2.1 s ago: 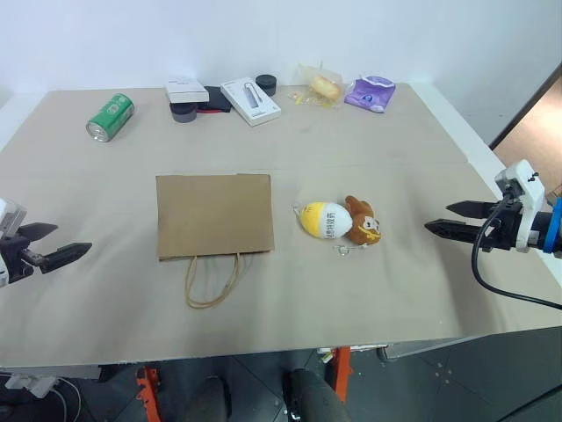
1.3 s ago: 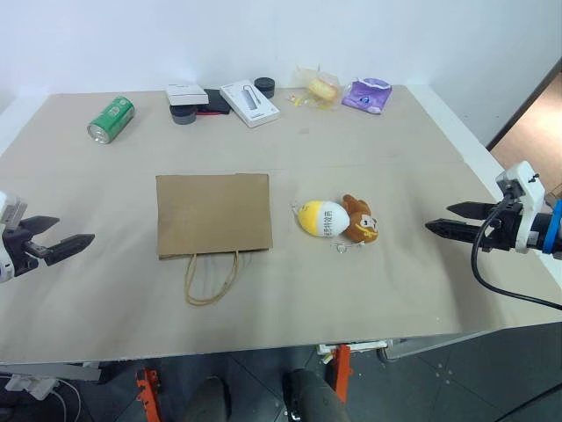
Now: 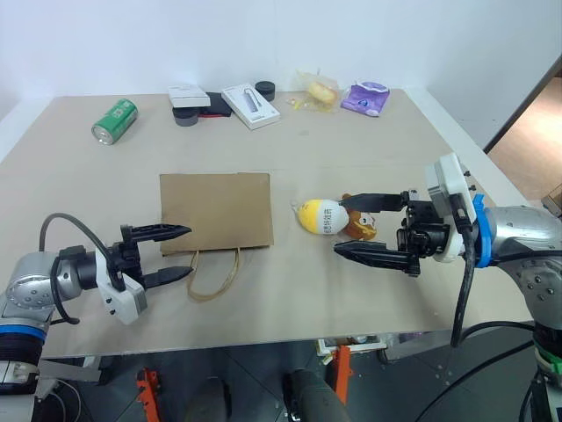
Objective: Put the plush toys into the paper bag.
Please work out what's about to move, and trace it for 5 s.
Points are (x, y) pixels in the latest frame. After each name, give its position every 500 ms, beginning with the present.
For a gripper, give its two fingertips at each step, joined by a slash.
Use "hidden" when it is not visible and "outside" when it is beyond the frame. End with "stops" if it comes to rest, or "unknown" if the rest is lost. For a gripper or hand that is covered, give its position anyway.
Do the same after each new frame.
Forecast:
brown paper bag: (217, 213) (217, 213) (217, 213) (220, 210) (224, 206) (226, 202) (225, 195) stops
yellow and white capsule plush: (323, 216) (322, 215) (322, 215) (321, 215) (320, 214) (319, 214) (320, 214) (321, 214) hidden (321, 213) (308, 201)
brown monkey plush: (359, 218) (357, 217) (357, 217) (356, 217) (355, 216) (354, 215) (355, 215) (355, 215) (356, 215) (351, 214) (332, 199)
left gripper: (191, 229)/(193, 269) (191, 235)/(190, 272) (208, 244)/(204, 280) (219, 232)/(217, 254) (227, 212)/(228, 223) (229, 192)/(231, 195) (203, 145)/(206, 147) (194, 129)/(197, 132) (208, 151)/(212, 154) (210, 152)/(213, 155) (209, 147)/(212, 149)
right gripper: (338, 203)/(334, 248) (340, 205)/(335, 250) (335, 189)/(330, 236) (307, 201)/(302, 233) (272, 217)/(268, 230) (249, 220)/(245, 224) (251, 220)/(247, 227) (256, 214)/(250, 222) (264, 198)/(256, 206) (324, 187)/(302, 205) (327, 187)/(307, 197)

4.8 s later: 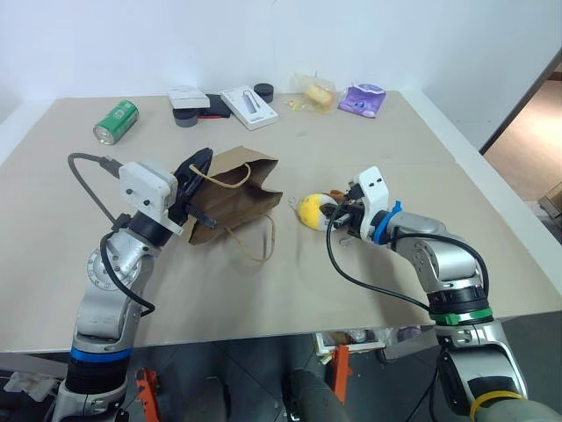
brown paper bag: (226, 192) (226, 192) (224, 190) (221, 187) (222, 187) (224, 188) (225, 188) (218, 179) (222, 180) stops
yellow and white capsule plush: (322, 212) (286, 184) (309, 197) (322, 207) (320, 212) (323, 211) hidden hidden hidden (327, 212) (329, 211)
brown monkey plush: (347, 212) (309, 179) (332, 196) (346, 208) (349, 206) (358, 191) (299, 202) (242, 196) (247, 187) (238, 194) (232, 195)
left gripper: (209, 149)/(212, 151) (208, 144)/(212, 147) (206, 143)/(210, 146) (206, 143)/(209, 146) (208, 143)/(211, 146) (209, 144)/(213, 147) (209, 141)/(213, 144) (208, 138)/(212, 141) (207, 138)/(210, 141) (200, 135)/(204, 136) (194, 126)/(197, 128)
right gripper: (340, 197)/(320, 208) (307, 172)/(288, 180) (327, 184)/(308, 193) (339, 192)/(321, 200) (345, 187)/(337, 192) (362, 182)/(356, 188) (308, 193)/(302, 201) (250, 185)/(246, 193) (251, 175)/(247, 182) (265, 174)/(244, 183) (335, 198)/(313, 213)

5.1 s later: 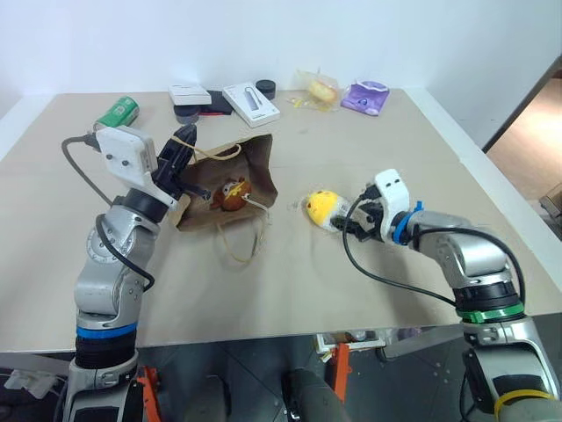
brown paper bag: (223, 183) (224, 180) (225, 182) (218, 183) (221, 180) (218, 178) (220, 177) (221, 172) (229, 202) (232, 205) (234, 207)
yellow and white capsule plush: (329, 211) (319, 183) (249, 183) (235, 165) (237, 164) (233, 163) (235, 163) (238, 164) hidden hidden (253, 193)
brown monkey plush: (232, 194) (233, 193) (233, 194) (229, 198) (230, 195) (227, 192) (230, 191) (235, 182) hidden hidden hidden
left gripper: (192, 124)/(196, 126) (193, 120)/(197, 123) (193, 120)/(197, 123) (194, 122)/(198, 125) (191, 117)/(195, 120) (191, 117)/(195, 120) (186, 116)/(191, 119) (184, 113)/(188, 115) (183, 129)/(189, 132) (175, 163)/(194, 170) (165, 191)/(190, 209)
right gripper: (351, 204)/(330, 221) (335, 183)/(322, 190) (264, 181)/(255, 189) (243, 164)/(236, 174) (270, 169)/(251, 196) (281, 209)/(275, 248) (241, 205)/(240, 240) (254, 170)/(253, 175) (265, 145)/(263, 154) (284, 158)/(271, 191) (284, 194)/(270, 227)

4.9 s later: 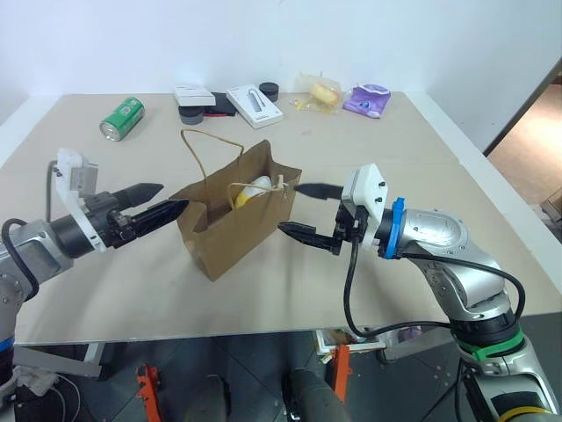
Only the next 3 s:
brown paper bag: (234, 207) (234, 207) (234, 207) (233, 206) (231, 205) (244, 212) (259, 213)
yellow and white capsule plush: (253, 193) (253, 193) hidden hidden hidden (279, 201) (287, 197)
left gripper: (163, 186)/(189, 201) (172, 211)/(195, 238) (182, 219)/(202, 252) (190, 221)/(214, 249) (204, 218)/(216, 227) (218, 221)/(223, 222) (227, 220)/(232, 220)
right gripper: (293, 187)/(278, 225) (247, 222)/(241, 234) (225, 220)/(223, 225) (220, 213)/(217, 217) (222, 211)/(219, 216) (308, 172)/(307, 193) (371, 146)/(371, 176)

